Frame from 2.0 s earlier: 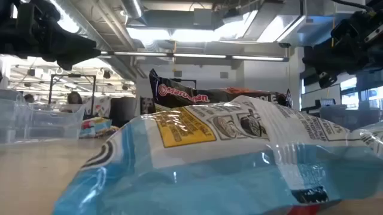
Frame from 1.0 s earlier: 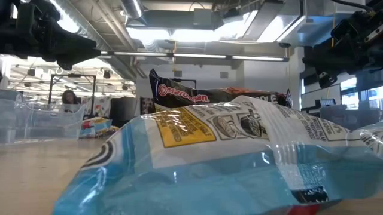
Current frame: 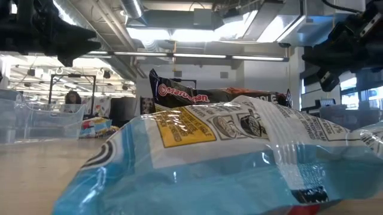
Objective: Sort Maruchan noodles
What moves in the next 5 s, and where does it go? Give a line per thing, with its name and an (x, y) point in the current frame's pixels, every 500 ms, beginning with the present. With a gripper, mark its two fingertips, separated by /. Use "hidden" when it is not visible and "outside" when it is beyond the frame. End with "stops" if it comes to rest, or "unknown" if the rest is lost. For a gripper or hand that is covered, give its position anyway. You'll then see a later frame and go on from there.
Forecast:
robot's left gripper: (100, 42)/(96, 32) (98, 32)/(99, 21) (106, 37)/(107, 27) (132, 41)/(136, 33) (159, 51)/(164, 44) (163, 67)/(168, 62) (166, 66)/(170, 59) stops
robot's right gripper: (303, 58)/(303, 58) (294, 64)/(294, 64) (288, 62)/(288, 62) (264, 66)/(264, 66) (237, 84)/(237, 84) (223, 101)/(223, 101) (214, 117)/(221, 124) (204, 121)/(211, 130) (206, 125)/(207, 128) (207, 123)/(207, 123) (209, 111)/(209, 111)

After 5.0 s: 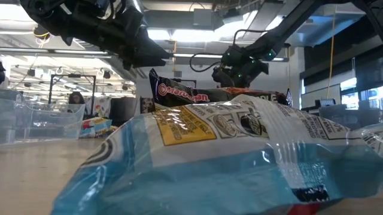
black Maruchan Fire Noodle packet: hidden hidden hidden hidden hidden hidden hidden hidden (202, 84) (201, 73) (200, 62)
clear plastic bin: hidden hidden hidden (166, 116) (163, 116) (158, 116) stops
robot's left gripper: (166, 63)/(170, 57) (165, 64)/(170, 58) (165, 87)/(170, 83) (168, 118)/(174, 114) (172, 116)/(178, 112) (174, 102)/(179, 96) (174, 100)/(179, 94) (173, 81)/(177, 74) (173, 80)/(177, 72) (185, 52)/(189, 42) (186, 47)/(190, 34)
robot's right gripper: (209, 111)/(209, 111) (215, 122)/(215, 122) (211, 118)/(216, 122) (214, 123)/(220, 132) (212, 122)/(218, 131) (207, 128)/(210, 135) (207, 129)/(208, 130) (209, 114)/(209, 114) (218, 84)/(218, 84) (219, 76)/(219, 76) (212, 58)/(212, 58)

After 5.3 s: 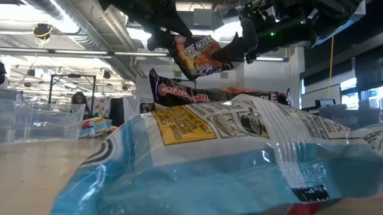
black Maruchan Fire Noodle packet: (199, 56) (198, 56) (197, 56) (191, 57) (181, 64) (180, 82) (186, 92) (184, 104) (181, 107) stops
clear plastic bin: (156, 116) (156, 116) (156, 116) (156, 116) (156, 116) (156, 116) (155, 116) (154, 117) (164, 118) (166, 118) (170, 118)
robot's left gripper: (187, 49)/(192, 36) (197, 56)/(201, 44) (197, 54)/(200, 47) (192, 51)/(193, 45) (182, 63)/(182, 59) (182, 90)/(182, 87) (190, 94)/(188, 93) (184, 108)/(183, 110) (182, 106)/(185, 107) stops
robot's right gripper: (211, 57)/(211, 57) (211, 55)/(211, 55) (210, 54)/(210, 55) (225, 52)/(226, 58) (232, 107)/(233, 109) (221, 109)/(225, 108) (218, 106)/(221, 106) (225, 115)/(227, 115) (224, 113)/(226, 115) (201, 83)/(202, 86) (204, 107)/(205, 106)

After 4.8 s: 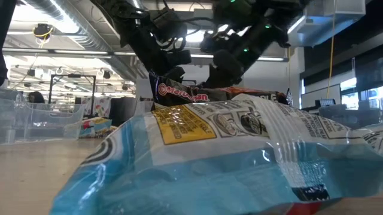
clear plastic bin: (166, 118) (175, 118) stops
robot's left gripper: (184, 105)/(186, 106) (186, 106)/(187, 107) (186, 106)/(186, 108) (185, 108)/(184, 108) (185, 115)/(184, 116) (182, 107)/(183, 109) (184, 97)/(186, 97) (177, 67)/(177, 62) (148, 60)/(140, 51) (139, 98)/(126, 91) (144, 107)/(133, 103)
robot's right gripper: (197, 103)/(199, 104) (217, 109)/(215, 106) (216, 105)/(214, 103) (213, 96)/(209, 95) (212, 95)/(209, 94) (213, 96)/(209, 95) (219, 80)/(213, 80) (257, 46)/(242, 52) (279, 23)/(255, 39) (312, 81)/(278, 91) (290, 134)/(271, 120)

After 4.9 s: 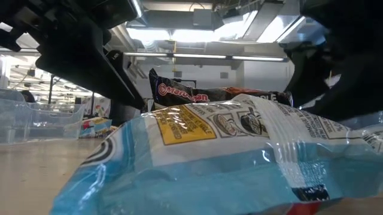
black Maruchan Fire Noodle packet: (219, 104) (215, 105) (212, 99) (216, 85) (220, 70) (210, 47) (199, 23) (189, 0) (177, 0) hidden (190, 1)
robot's left gripper: (143, 107)/(132, 103) (147, 133)/(136, 135) (168, 138)/(165, 139) (178, 126)/(176, 122) (183, 119)/(182, 112) (165, 52)/(160, 32) (178, 12)/outside (175, 3)/outside outside outside outside
robot's right gripper: (296, 130)/(276, 116) (273, 141)/(256, 123) (245, 115)/(234, 96) (238, 105)/(223, 81) (231, 105)/(221, 84) (244, 62)/(238, 41) (216, 1)/outside outside outside outside outside

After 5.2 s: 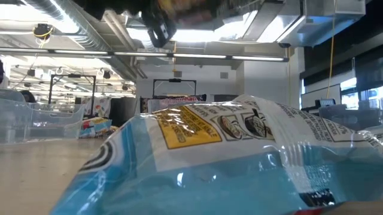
black Maruchan Fire Noodle packet: (190, 1) (192, 43) (189, 70) (183, 86) (178, 103) (174, 114) (172, 115) stops
robot's left gripper: (192, 4)/outside (190, 61)/(191, 58) (178, 56)/(178, 53) (178, 79)/(177, 77) (176, 102)/(176, 102) (175, 110)/(174, 110) (176, 99)/(177, 101) (176, 91)/(179, 94) (176, 56)/(179, 55) (129, 42)/(126, 34) (108, 40)/(95, 17)
robot's right gripper: outside (280, 75)/(275, 64) (259, 106)/(259, 96) (254, 106)/(256, 97) (254, 109)/(255, 100) (255, 111)/(255, 102) (254, 111)/(255, 102) (254, 110)/(255, 102) (254, 112)/(254, 104) (238, 93)/(237, 93) (241, 97)/(235, 101)

